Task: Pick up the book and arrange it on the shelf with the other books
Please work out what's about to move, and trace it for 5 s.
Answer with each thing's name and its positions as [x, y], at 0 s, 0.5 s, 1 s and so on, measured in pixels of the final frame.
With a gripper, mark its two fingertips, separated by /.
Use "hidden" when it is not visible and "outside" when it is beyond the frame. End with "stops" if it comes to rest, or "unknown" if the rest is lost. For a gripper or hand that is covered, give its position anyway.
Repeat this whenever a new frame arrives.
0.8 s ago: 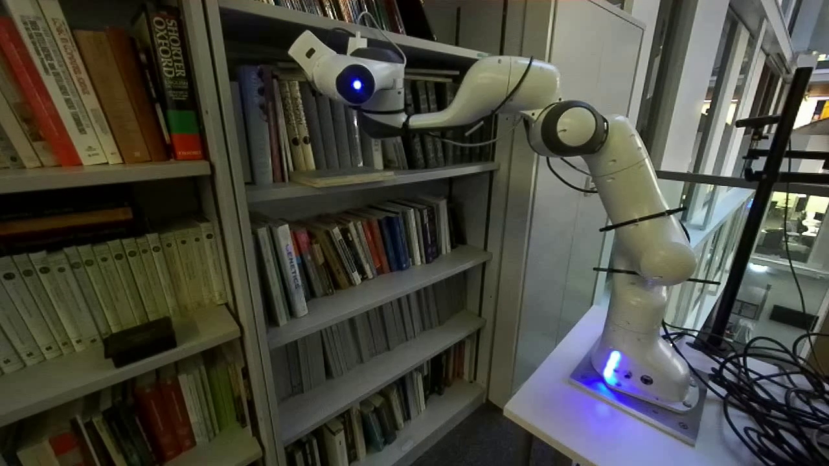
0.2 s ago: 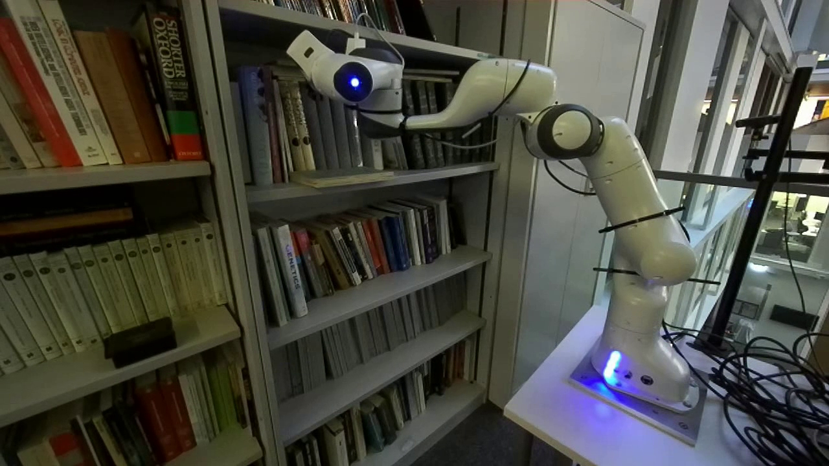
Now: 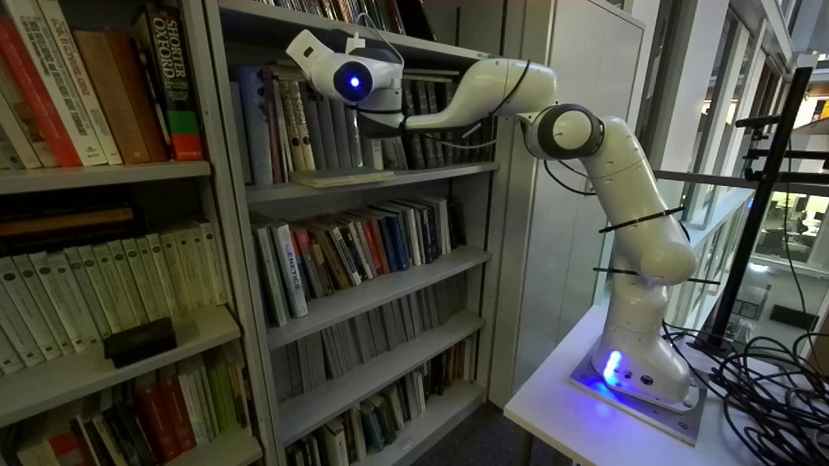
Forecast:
gripper: [303, 47]/[306, 83] [296, 42]/[299, 80] [296, 48]/[297, 72] [304, 57]/[304, 59] [309, 62]/[309, 62] [312, 63]/[312, 63] [314, 64]/[314, 64] [321, 64]/[321, 65] [323, 65]/[323, 65] [312, 75]/[312, 75] [307, 110]/[307, 110]

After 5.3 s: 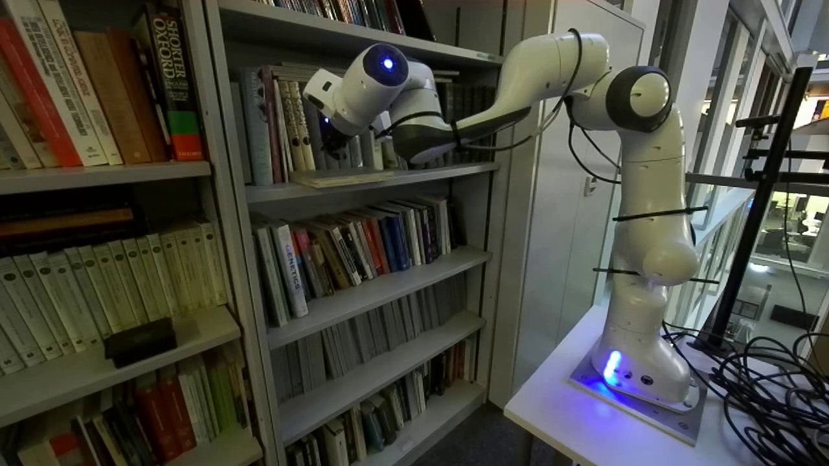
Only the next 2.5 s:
gripper: [323, 147]/[323, 148] [369, 212]/[369, 212] [402, 218]/[402, 218] [413, 206]/[423, 210] [411, 207]/[425, 212] [401, 209]/[435, 219]

